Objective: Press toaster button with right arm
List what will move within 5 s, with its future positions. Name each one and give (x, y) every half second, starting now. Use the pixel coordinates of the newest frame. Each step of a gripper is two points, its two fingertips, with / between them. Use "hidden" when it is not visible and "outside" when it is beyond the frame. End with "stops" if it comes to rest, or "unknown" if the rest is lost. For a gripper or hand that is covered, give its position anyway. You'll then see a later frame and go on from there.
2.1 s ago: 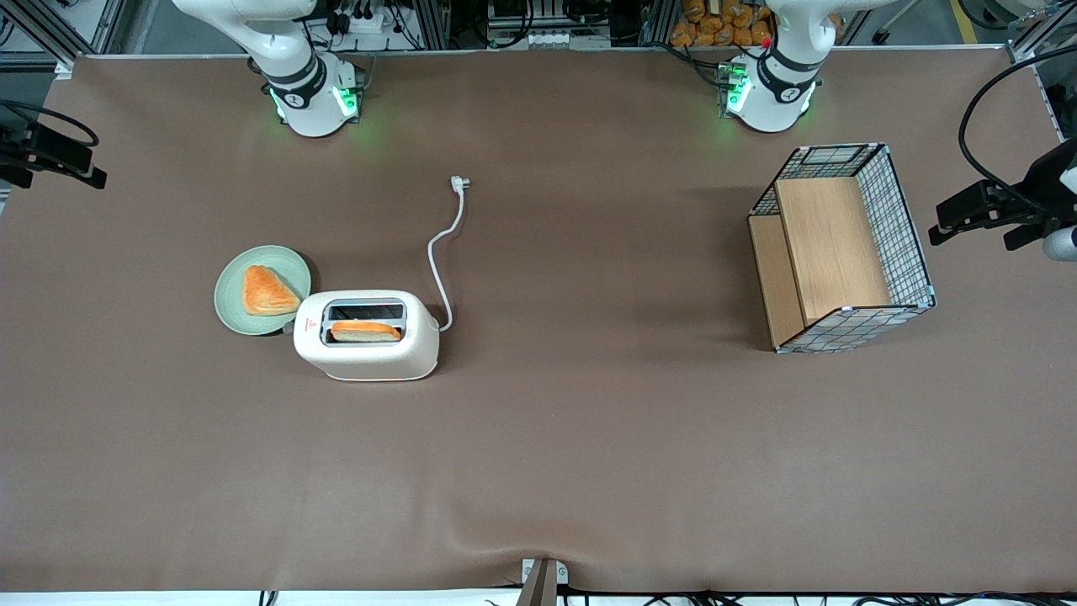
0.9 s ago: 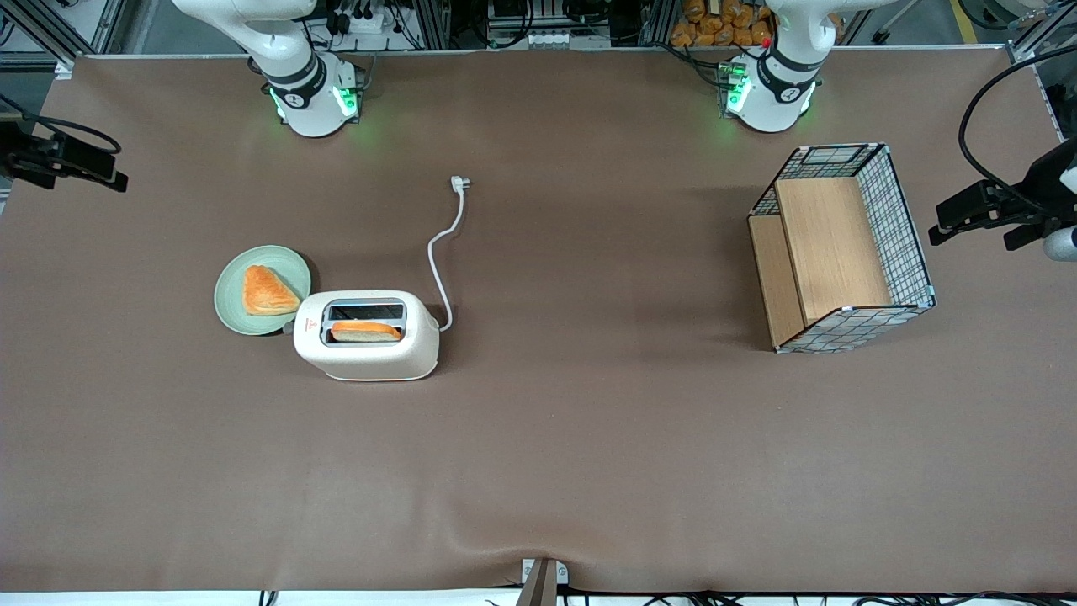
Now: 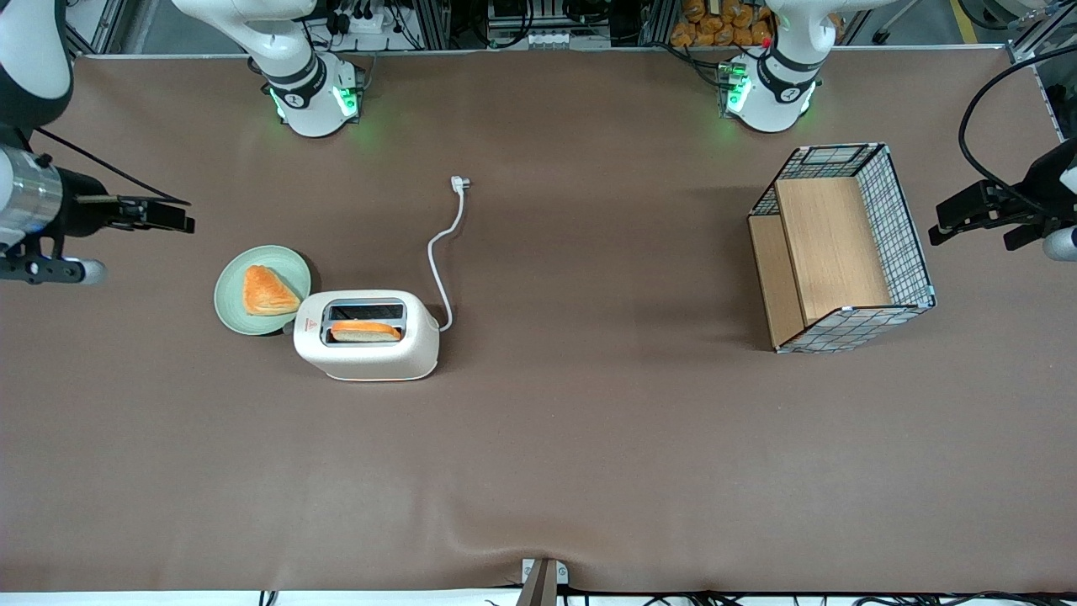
gripper: (138, 225)/(192, 227) (167, 251)/(217, 253) (228, 272)/(252, 275) (260, 290)/(261, 290) (266, 309)/(267, 309) (268, 324)/(268, 324) (278, 332)/(279, 332) (287, 330)/(287, 330) (290, 325)/(290, 325) stops

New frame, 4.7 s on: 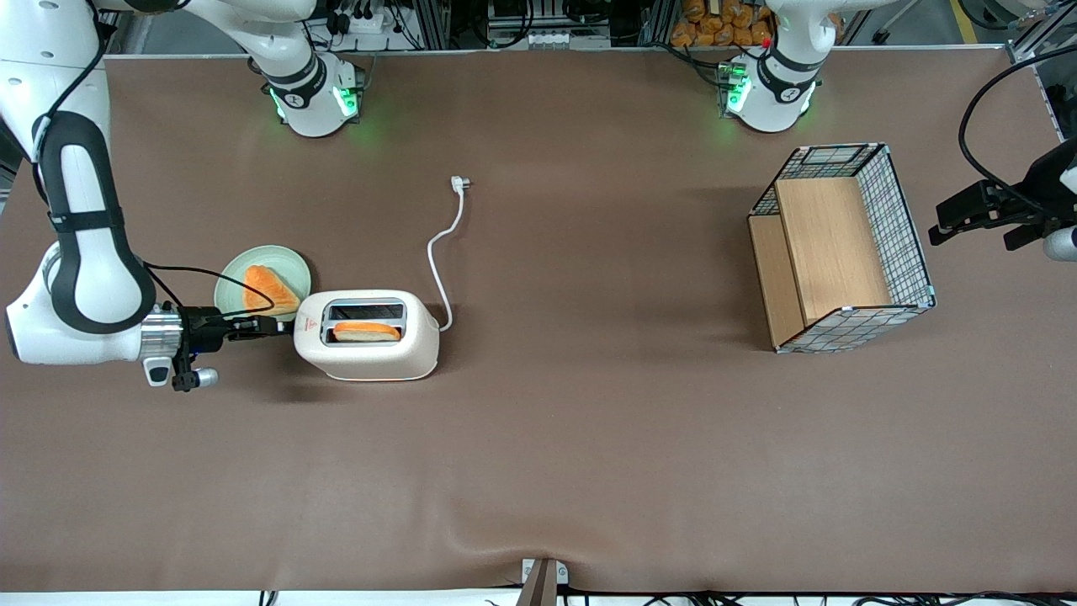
gripper: (296, 327)/(296, 327) (300, 329)/(300, 328) (304, 331)/(304, 331) (305, 332)/(305, 332) (305, 332)/(305, 332) (299, 326)/(299, 326) (249, 297)/(250, 296) (182, 292)/(206, 283) (118, 277)/(169, 261) (93, 251)/(150, 244) (90, 241)/(148, 239)

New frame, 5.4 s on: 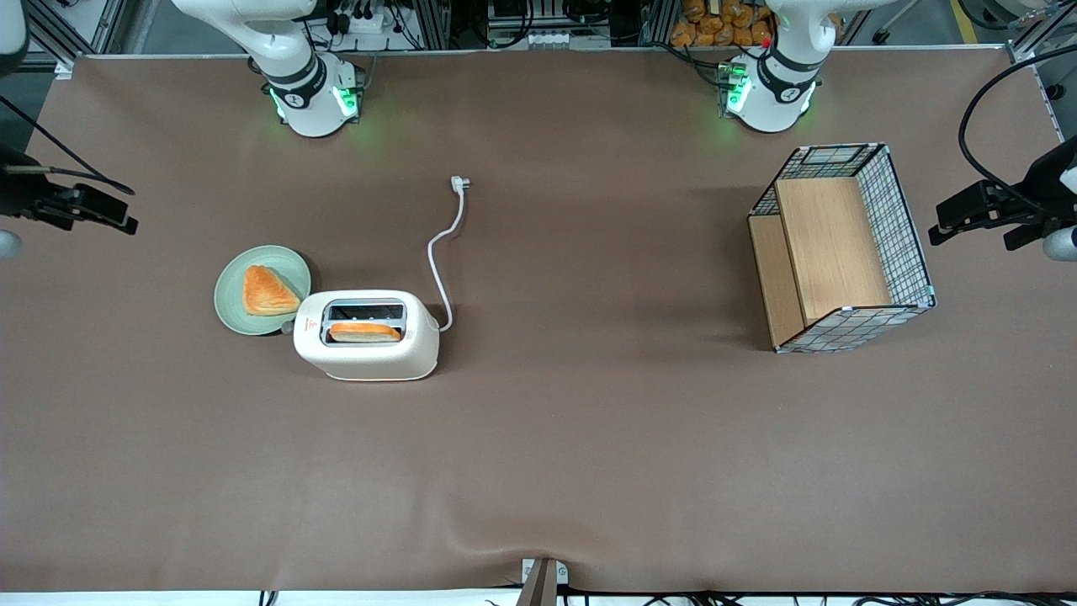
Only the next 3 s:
gripper: (76, 225)/(134, 228) (49, 220)/(110, 223) (55, 225)/(118, 228) (62, 229)/(125, 231) (54, 231)/(118, 233) (57, 236)/(120, 239) (56, 222)/(117, 227)

